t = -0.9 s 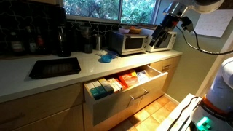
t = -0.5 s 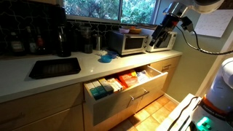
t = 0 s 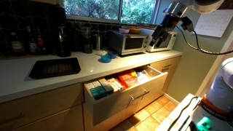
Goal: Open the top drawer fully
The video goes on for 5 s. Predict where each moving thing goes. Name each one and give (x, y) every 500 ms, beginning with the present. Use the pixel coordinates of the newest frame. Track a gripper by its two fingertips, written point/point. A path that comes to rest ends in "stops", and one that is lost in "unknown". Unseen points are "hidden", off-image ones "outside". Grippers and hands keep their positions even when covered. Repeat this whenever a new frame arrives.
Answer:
gripper: (156, 47)/(151, 46) (156, 47)/(151, 46) (156, 47)/(151, 46) (154, 56)/(146, 56) (148, 63)/(141, 64) (148, 66)/(140, 67) (149, 69)/(141, 70) (148, 74)/(141, 76) (150, 78)/(143, 80) (150, 79)/(143, 82) (155, 80)/(150, 85)

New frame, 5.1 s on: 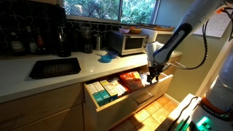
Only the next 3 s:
wooden drawer with metal handle: (126, 94) (129, 98) (131, 100) stops
gripper: (157, 81)/(151, 86) (161, 83)/(157, 89) (165, 85)/(162, 90) (160, 79)/(154, 82) (156, 68)/(151, 71) (160, 63)/(155, 66) (161, 63)/(155, 65)

